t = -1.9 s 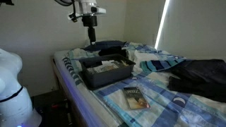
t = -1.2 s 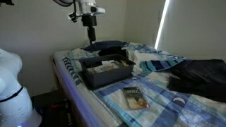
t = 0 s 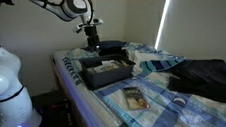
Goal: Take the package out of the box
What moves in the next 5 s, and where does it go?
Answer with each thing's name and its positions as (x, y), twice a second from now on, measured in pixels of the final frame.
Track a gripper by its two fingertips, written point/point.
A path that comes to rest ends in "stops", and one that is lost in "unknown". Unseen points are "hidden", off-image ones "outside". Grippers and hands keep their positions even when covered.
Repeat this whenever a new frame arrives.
gripper: (98, 52)/(93, 52) (98, 54)/(92, 53) (98, 58)/(93, 58) (99, 63)/(95, 64) (99, 67)/(94, 68) (101, 67)/(97, 68) (103, 67)/(99, 69) (106, 63)/(102, 65) (106, 63)/(104, 64) stops

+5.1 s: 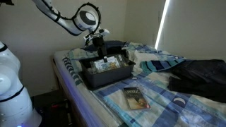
clear plastic package with starfish picture: (109, 65) (109, 65) (108, 66) (109, 65) (110, 63) (111, 60) (115, 53) (119, 50) (123, 58) (121, 74) (119, 84)
gripper: (106, 62)/(104, 63) (107, 61)/(103, 62) (107, 60)/(104, 62) (107, 62)/(105, 63) (106, 63)/(106, 63) (107, 57)/(107, 57) (109, 47)/(109, 47) (114, 42)/(113, 43) (117, 50)/(117, 50) (115, 67)/(115, 67) (114, 77)/(114, 77)

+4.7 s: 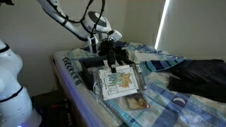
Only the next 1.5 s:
clear plastic package with starfish picture: (120, 82) (118, 85) (117, 90) (117, 93)
gripper: (115, 73)/(114, 73) (115, 77)/(114, 78) (116, 69)/(114, 73) (117, 59)/(114, 64)

